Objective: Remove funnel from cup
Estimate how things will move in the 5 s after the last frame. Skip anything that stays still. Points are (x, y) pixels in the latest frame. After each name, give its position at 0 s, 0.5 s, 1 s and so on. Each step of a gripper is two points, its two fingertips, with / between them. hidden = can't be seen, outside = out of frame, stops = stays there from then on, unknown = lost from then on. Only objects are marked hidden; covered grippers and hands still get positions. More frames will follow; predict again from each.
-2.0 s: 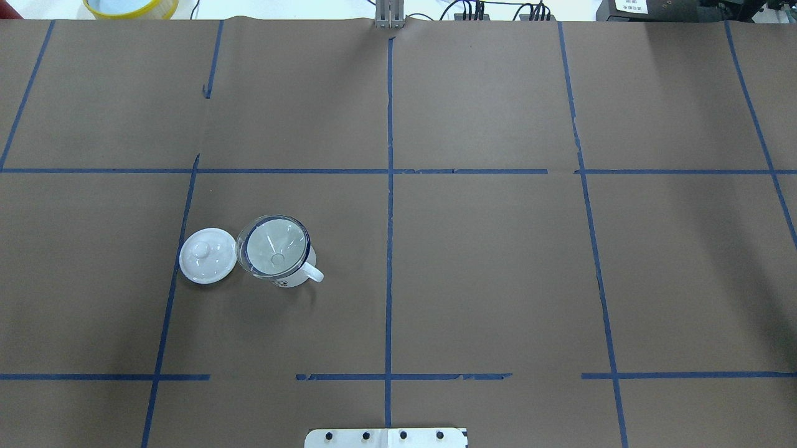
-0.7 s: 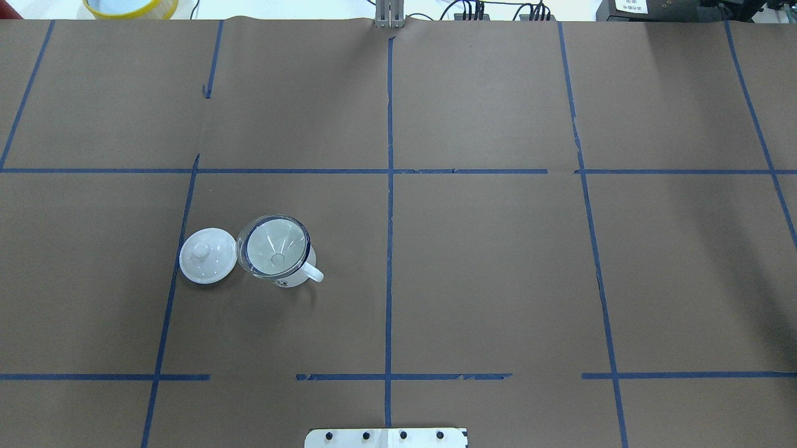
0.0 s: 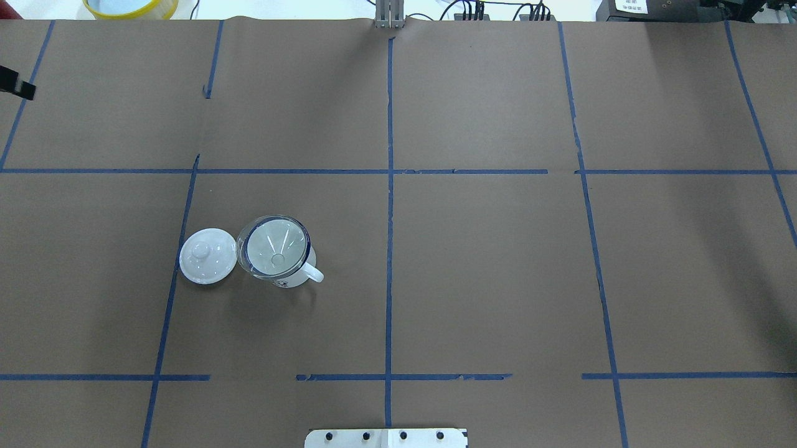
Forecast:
clear glass funnel: (274, 248) (274, 248) (274, 248) (274, 248) (270, 227) (265, 199) (260, 171) (264, 146) (270, 122) (275, 98) (275, 101)
robot's left gripper: outside/(31, 94) (169, 156)/(222, 151) (256, 216)/(310, 209) (276, 236)/(324, 232) (299, 239)/(305, 239) (295, 236)/(297, 236) (290, 150)/(293, 149) (298, 81)/(299, 79) (286, 70)/(287, 68) (280, 76)/(281, 72) (272, 83)/(287, 52)

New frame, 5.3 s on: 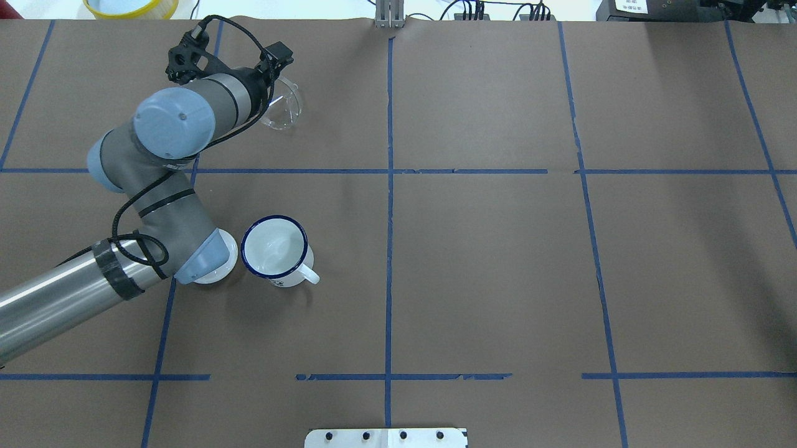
white lid with knob: (208, 255) (208, 255) (208, 255) (208, 255) (208, 255) (208, 255) (208, 255) (208, 255) (208, 255) (190, 236) (203, 215)
robot's left gripper: (263, 95)/(287, 59) (194, 110)/(239, 98) (132, 132)/(184, 140) (141, 203)/(191, 212) (169, 231)/(212, 235) (179, 239)/(215, 242) (187, 247)/(218, 249) (191, 249)/(216, 251) (195, 249)/(213, 251) (170, 233)/(189, 235) (183, 202)/(205, 203)

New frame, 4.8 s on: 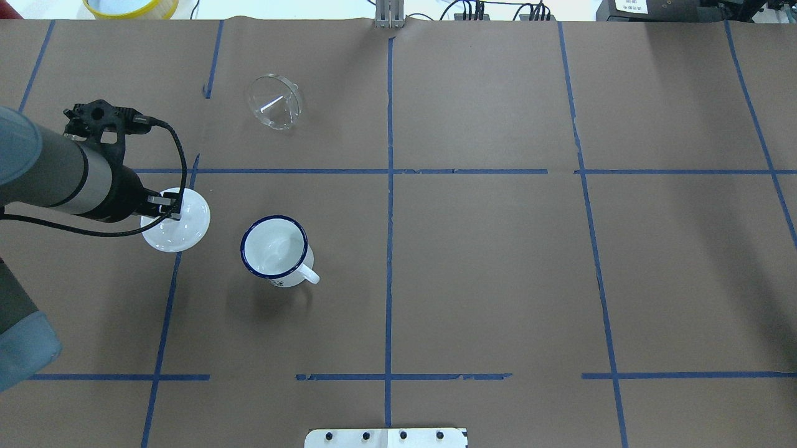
white lid with knob: (176, 219) (229, 218) (270, 244) stops
robot's left gripper: (159, 214)/(179, 216) (220, 212)/(241, 212) (255, 236)/(276, 235) (256, 238)/(276, 237) (257, 237)/(277, 236) (259, 236)/(279, 235) (259, 236)/(279, 235) (255, 235)/(278, 234) (234, 228)/(287, 228) (129, 167)/(180, 182) outside

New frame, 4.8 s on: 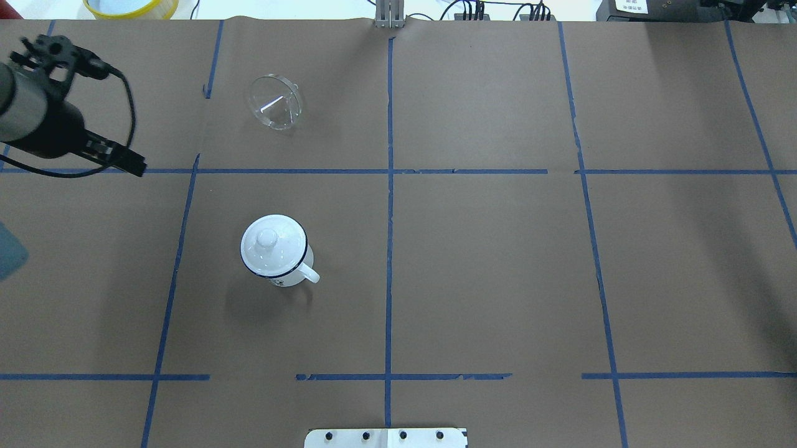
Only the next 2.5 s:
robot's left gripper: (32, 135)/(82, 157) outside outside outside stops

